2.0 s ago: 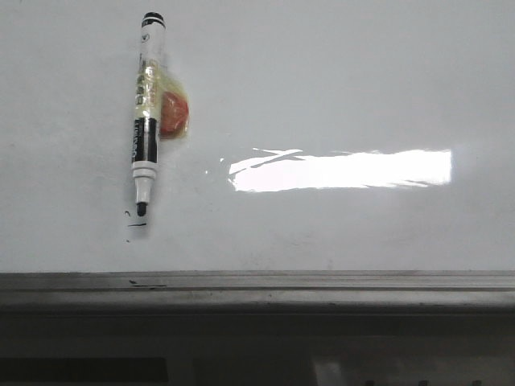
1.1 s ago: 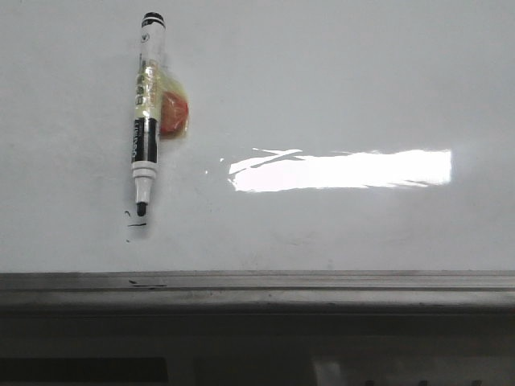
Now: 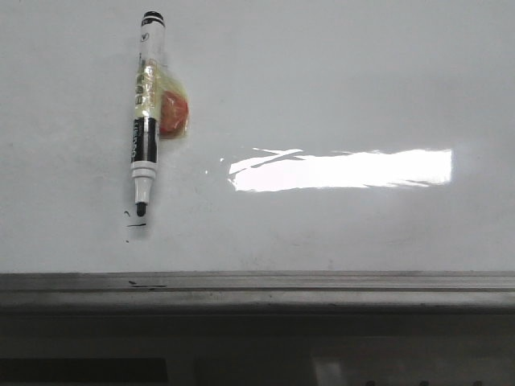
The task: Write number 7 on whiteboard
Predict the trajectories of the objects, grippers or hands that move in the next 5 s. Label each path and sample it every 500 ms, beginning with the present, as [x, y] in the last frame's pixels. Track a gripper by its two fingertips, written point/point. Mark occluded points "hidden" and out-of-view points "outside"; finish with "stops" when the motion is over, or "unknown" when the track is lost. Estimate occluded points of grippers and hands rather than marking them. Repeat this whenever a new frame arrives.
black and white marker with taped red magnet: [150, 111] [150, 111] [150, 111] [149, 111] [145, 104] [141, 59] [165, 28] [220, 19] [240, 13] [256, 7] [294, 5]
left gripper: outside outside [114, 115]/[58, 162] [175, 141]/[118, 171] [164, 154]/[134, 167] [155, 131]/[127, 139] [178, 129]/[146, 134] [235, 160]/[194, 162] [259, 154]/[215, 157] [265, 117]/[220, 125] outside

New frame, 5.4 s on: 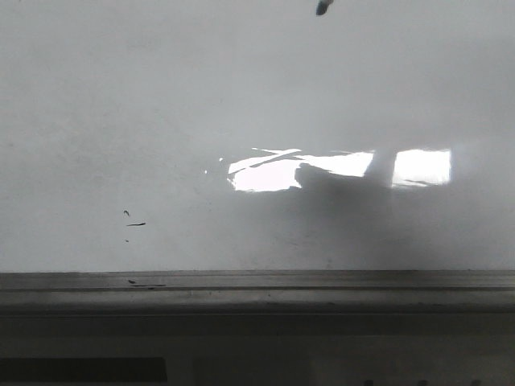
black and white marker with taped red magnet: [324, 4] [310, 8] [228, 2] hidden hidden [225, 2] [250, 7] [278, 12] [281, 20] [329, 16] [347, 92]
right gripper: outside outside outside outside outside outside outside [249, 13]/[272, 21] [251, 24]/[274, 32] [303, 13]/[325, 21] [304, 119]/[330, 125]

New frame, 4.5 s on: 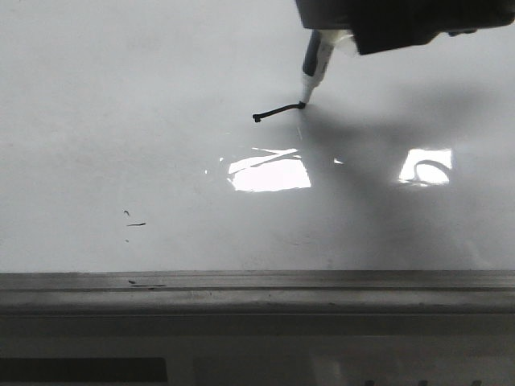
black and white marker with taped red magnet: [329, 16] [347, 92] [355, 59] [337, 8] [414, 16] [413, 16] [328, 12] [213, 15] [164, 16] [159, 16] [118, 37]
left gripper: outside outside outside outside [250, 153]/[149, 165] [267, 113]/[165, 135] [254, 98]/[157, 119] [272, 100]/[177, 114] [276, 99]/[202, 107] [263, 112]/[206, 117] [184, 149]/[144, 150]
right gripper: [303, 13]/[325, 21] [304, 119]/[330, 125] [316, 109]/[344, 115] outside outside outside outside outside outside outside outside

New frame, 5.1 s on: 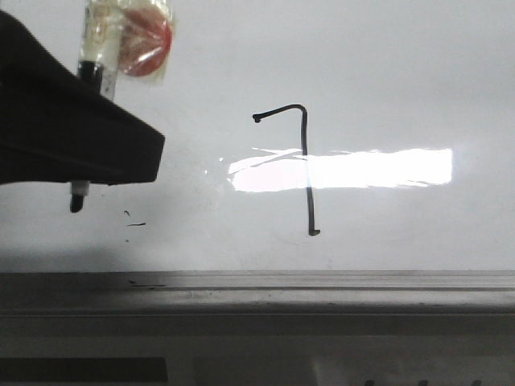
black and white marker with taped red magnet: [105, 44] [156, 88] [168, 92] [171, 114] [179, 141] [181, 146] stops
left gripper: [159, 158]/[125, 158] [188, 182]/[161, 182] [201, 183]/[171, 183] [202, 181]/[161, 183] [229, 167]/[154, 183] [229, 53]/[112, 106] outside outside outside outside outside

